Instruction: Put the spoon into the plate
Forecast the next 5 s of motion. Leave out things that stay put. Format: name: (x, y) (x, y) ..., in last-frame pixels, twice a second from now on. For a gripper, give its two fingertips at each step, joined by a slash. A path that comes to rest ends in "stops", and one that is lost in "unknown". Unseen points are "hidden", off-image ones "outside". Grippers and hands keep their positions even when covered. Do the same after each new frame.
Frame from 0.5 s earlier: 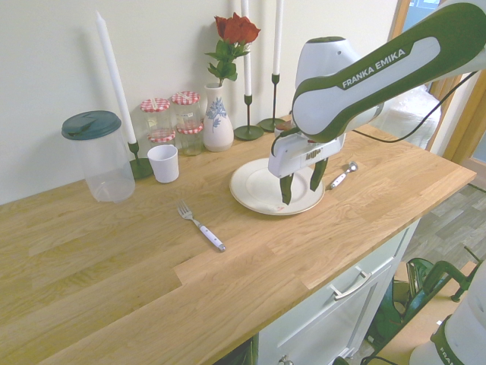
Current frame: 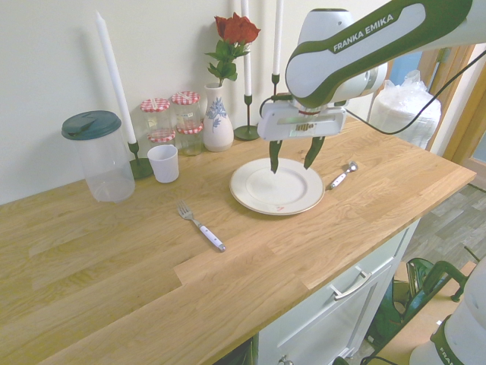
white-handled spoon: (344, 175) (344, 175) (344, 175) (344, 175) (344, 175) (344, 175) (343, 174) (339, 165) (323, 156) (295, 162) (274, 175)
robot gripper: (274, 173)/(306, 168) (291, 172)/(322, 173) (307, 172)/(337, 178) (323, 171)/(351, 183) (321, 174)/(348, 185) (325, 178)/(342, 186) (332, 179)/(340, 183) (332, 171)/(337, 174) (318, 163)/(324, 164) (295, 171)/(301, 170) (277, 184)/(284, 181)

